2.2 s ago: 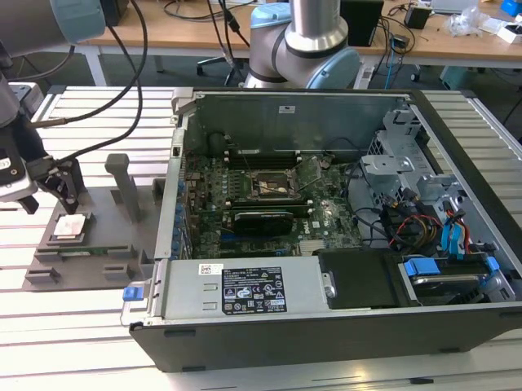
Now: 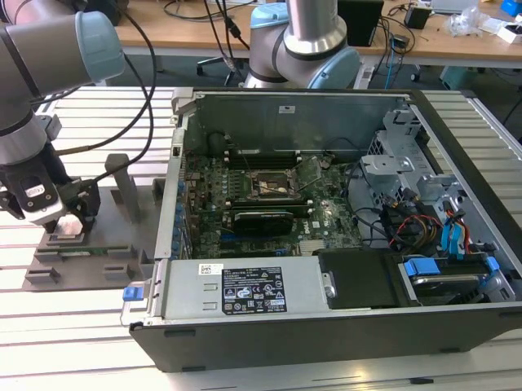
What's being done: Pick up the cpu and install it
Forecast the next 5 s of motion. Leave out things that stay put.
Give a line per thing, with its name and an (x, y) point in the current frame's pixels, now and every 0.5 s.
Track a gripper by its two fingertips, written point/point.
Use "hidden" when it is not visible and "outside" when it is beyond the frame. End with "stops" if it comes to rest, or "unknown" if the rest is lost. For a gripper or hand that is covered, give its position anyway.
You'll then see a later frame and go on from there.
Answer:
square silver CPU: (70, 225) (70, 225) (71, 225) (71, 225) (71, 226) (70, 225) (69, 224) (68, 222) (66, 219) (63, 216) (60, 212)
gripper: (92, 228)/(58, 230) (92, 229)/(59, 231) (90, 229)/(62, 231) (90, 229)/(63, 231) (90, 230)/(63, 231) (90, 230)/(63, 231) (89, 228)/(61, 229) (87, 226)/(60, 227) (86, 224)/(58, 225) (84, 221)/(56, 223) (82, 217)/(53, 219)

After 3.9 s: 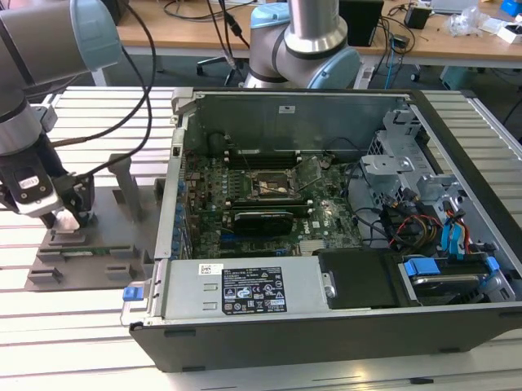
square silver CPU: (66, 220) (64, 216) (61, 213) (59, 211) (57, 208) (56, 206) (54, 204) (52, 202) (50, 200) (48, 197) (46, 194)
gripper: (86, 224)/(59, 226) (85, 222)/(57, 223) (82, 218)/(54, 219) (81, 216)/(52, 217) (80, 213)/(52, 215) (79, 211)/(50, 212) (77, 208)/(48, 209) (76, 205)/(46, 206) (73, 202)/(43, 203) (72, 199)/(41, 200) (70, 196)/(39, 197)

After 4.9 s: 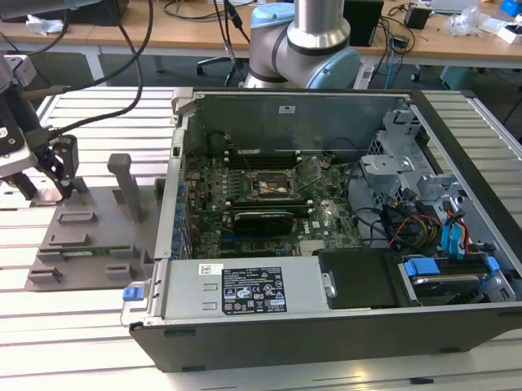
square silver CPU: (47, 195) (44, 191) (41, 187) (38, 183) (37, 181) (35, 179) (34, 177) (32, 175) (30, 172) (28, 168) (24, 164)
gripper: (70, 196)/(39, 198) (69, 194)/(37, 195) (66, 190)/(35, 191) (64, 186)/(32, 188) (63, 184)/(30, 185) (61, 181)/(29, 183) (60, 179)/(27, 181) (59, 177)/(26, 179) (57, 174)/(23, 175) (55, 171)/(21, 173) (52, 167)/(18, 168)

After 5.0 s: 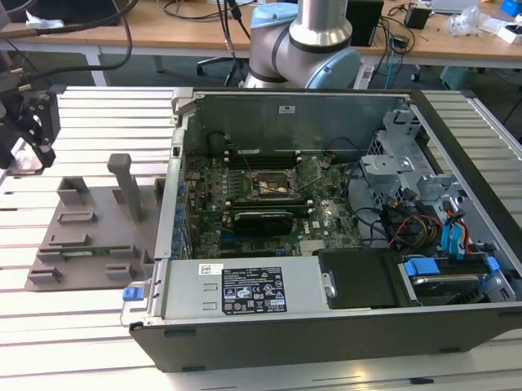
square silver CPU: (24, 164) (22, 160) (19, 155) (17, 151) (14, 146) (11, 140) (8, 135) (4, 129) (8, 129) (17, 129) (34, 129)
gripper: (52, 167)/(18, 168) (50, 163)/(15, 164) (48, 159)/(12, 160) (45, 155)/(10, 156) (43, 151)/(7, 152) (41, 148)/(5, 149) (37, 142)/(0, 143) (34, 135)/outside (35, 135)/outside (49, 135)/(11, 136) (65, 135)/(28, 136)

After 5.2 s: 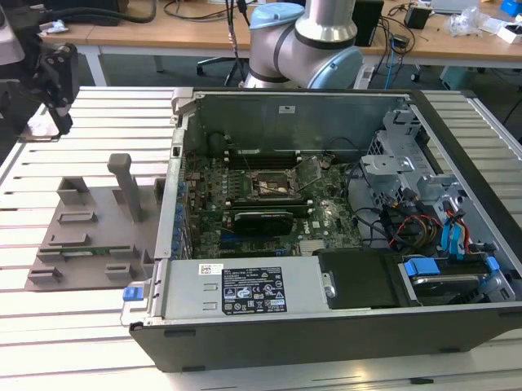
square silver CPU: (41, 129) (56, 129) (70, 129) (84, 129) (100, 129) (108, 129) (124, 130) (140, 131) (155, 133) (170, 134) (186, 135)
gripper: (73, 135)/(36, 136) (87, 135)/(50, 136) (100, 135)/(63, 136) (111, 135)/(74, 136) (125, 135)/(89, 136) (136, 135)/(99, 136) (147, 135)/(112, 136) (162, 138)/(126, 139) (175, 140)/(141, 140) (189, 140)/(155, 141) (205, 141)/(171, 142)

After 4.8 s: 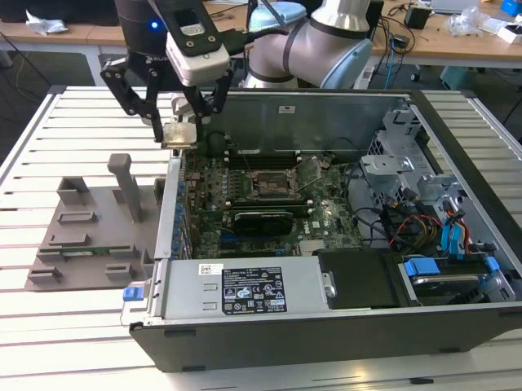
square silver CPU: (179, 135) (196, 136) (211, 137) (227, 138) (239, 141) (250, 143) (261, 146) (268, 148) (272, 149) (274, 152) (275, 153)
gripper: (198, 141)/(164, 142) (214, 141)/(180, 142) (235, 142)/(201, 143) (246, 144)/(213, 145) (257, 146)/(224, 146) (267, 148)/(235, 149) (277, 151)/(246, 152) (284, 151)/(255, 152) (286, 152)/(258, 153) (288, 155)/(259, 156) (289, 158)/(261, 159)

